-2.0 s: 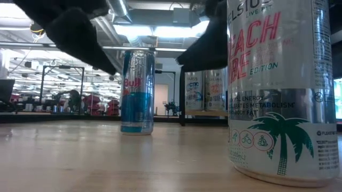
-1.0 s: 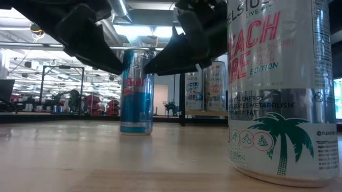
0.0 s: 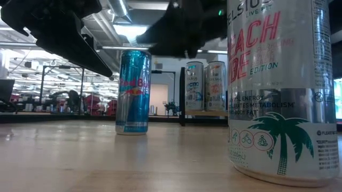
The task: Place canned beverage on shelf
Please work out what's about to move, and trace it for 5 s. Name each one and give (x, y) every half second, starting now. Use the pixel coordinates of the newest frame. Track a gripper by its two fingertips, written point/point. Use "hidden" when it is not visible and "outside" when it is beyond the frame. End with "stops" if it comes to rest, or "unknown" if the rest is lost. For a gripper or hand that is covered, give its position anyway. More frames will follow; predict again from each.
robot's right gripper: (140, 39)/(149, 51) (133, 49)/(142, 60) (125, 59)/(134, 67) (138, 32)/(143, 38) (215, 1)/(216, 5) (264, 29)/(266, 31) (274, 44)/(280, 45) (273, 62)/(282, 62) (274, 70)/(284, 69) (273, 77)/(282, 75) (271, 77)/(285, 73)

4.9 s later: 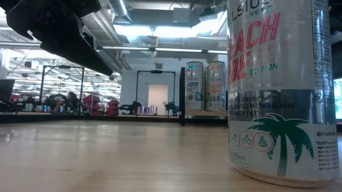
robot's left gripper: (113, 74)/(108, 71) (113, 74)/(108, 71) (115, 71)/(111, 66) (135, 52)/(128, 39) (166, 50)/(161, 34) (216, 66)/(228, 53) (223, 61)/(237, 43) (222, 62)/(236, 45) (221, 64)/(236, 47) (220, 67)/(234, 51) (220, 67)/(233, 52)
robot's right gripper: (271, 77)/(284, 73) (271, 75)/(285, 71) (260, 60)/(272, 60) (253, 10)/(244, 31) (308, 19)/(266, 51) outside/(288, 63) outside/(278, 72) outside/(293, 67) outside outside outside

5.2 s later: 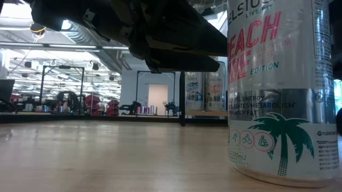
robot's left gripper: (220, 67)/(233, 52) (220, 67)/(233, 52) (220, 67)/(233, 52) (220, 66)/(234, 50) (218, 67)/(232, 53) (221, 70)/(232, 63) (232, 43)/(235, 41) (229, 52)/(231, 50) (225, 60)/(227, 59) stops
robot's right gripper: outside outside (304, 58)/(285, 62) (278, 59)/(267, 67) (262, 62)/(254, 70) (263, 56)/(253, 64) (253, 66)/(245, 72) (251, 72)/(243, 78) (259, 72)/(243, 83) (267, 51)/(248, 66) (265, 25)/(249, 38)

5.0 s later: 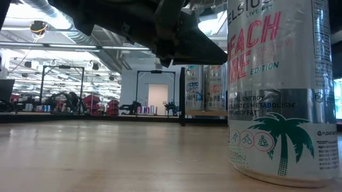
robot's left gripper: (224, 61)/(227, 59) (225, 61)/(227, 59) (225, 61)/(227, 59) (225, 59)/(227, 57) (225, 59)/(227, 57) (225, 59)/(227, 58) (225, 59)/(227, 57) (226, 57)/(228, 55) (226, 57)/(228, 55) (226, 57)/(228, 55) (228, 50)/(231, 47)
robot's right gripper: (265, 25)/(249, 38) (248, 36)/(234, 49) (245, 56)/(233, 64) (257, 38)/(250, 43) (264, 48)/(267, 48) (255, 64)/(261, 64) (252, 74)/(259, 74) (252, 78)/(259, 77) (250, 76)/(262, 74) (252, 57)/(263, 59) (249, 6)/(244, 29)

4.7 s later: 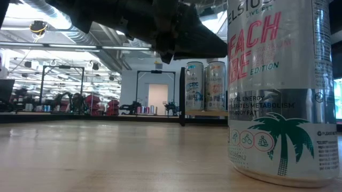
white Celsius Peach Vibe can: (281, 75) (281, 75) (281, 75) (281, 75) (279, 75) (270, 76) (262, 77) (260, 78) (256, 78) (250, 78) (261, 77)
robot's left gripper: (227, 54)/(229, 52) (225, 51)/(226, 49) (225, 42)/(228, 39) (214, 66)/(215, 59) (211, 61)/(214, 53) (218, 43)/(221, 31) (218, 41)/(220, 28) (208, 62)/(209, 52) stops
robot's right gripper: (248, 41)/(256, 50) outside/(248, 27) (339, 0)/(284, 40) outside/(285, 66) outside/(265, 46) (303, 31)/(251, 62) (284, 60)/(256, 72) outside outside/(228, 17) outside/(226, 20) outside/(233, 0)

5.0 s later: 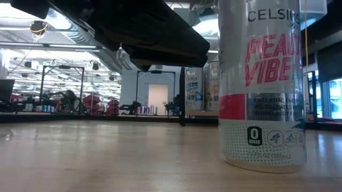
white Celsius Peach Vibe can: (261, 77) (261, 77) (263, 76) (270, 65) (277, 54) (276, 60) (272, 76) (270, 84) (270, 87) stops
robot's left gripper: (207, 62)/(209, 53) (204, 67)/(205, 59) (204, 69)/(204, 61) (203, 68)/(203, 59) (203, 66)/(203, 56) stops
robot's right gripper: outside/(233, 0) outside outside outside (278, 9)/(272, 12) (272, 34)/(274, 35) (260, 54)/(263, 54) (261, 67)/(264, 67) (262, 68)/(265, 68) (262, 68)/(265, 68) (261, 71)/(265, 71)

